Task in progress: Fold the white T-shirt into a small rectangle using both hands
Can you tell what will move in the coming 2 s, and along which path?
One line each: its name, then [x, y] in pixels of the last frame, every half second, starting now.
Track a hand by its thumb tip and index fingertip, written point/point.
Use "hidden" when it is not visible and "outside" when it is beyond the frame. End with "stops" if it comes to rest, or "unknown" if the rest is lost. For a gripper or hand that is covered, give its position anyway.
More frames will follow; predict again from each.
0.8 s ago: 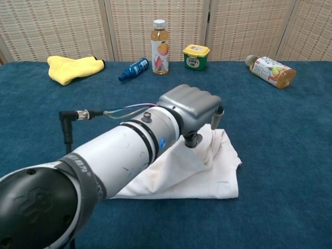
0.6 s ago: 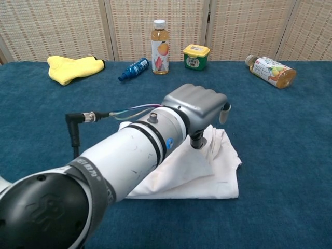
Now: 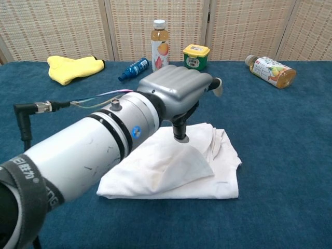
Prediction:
left robot hand: [186, 140]/[218, 95] [169, 141]/[197, 102] [189, 163]/[225, 122] [210, 196]/[257, 150] [169, 138]/[201, 86]

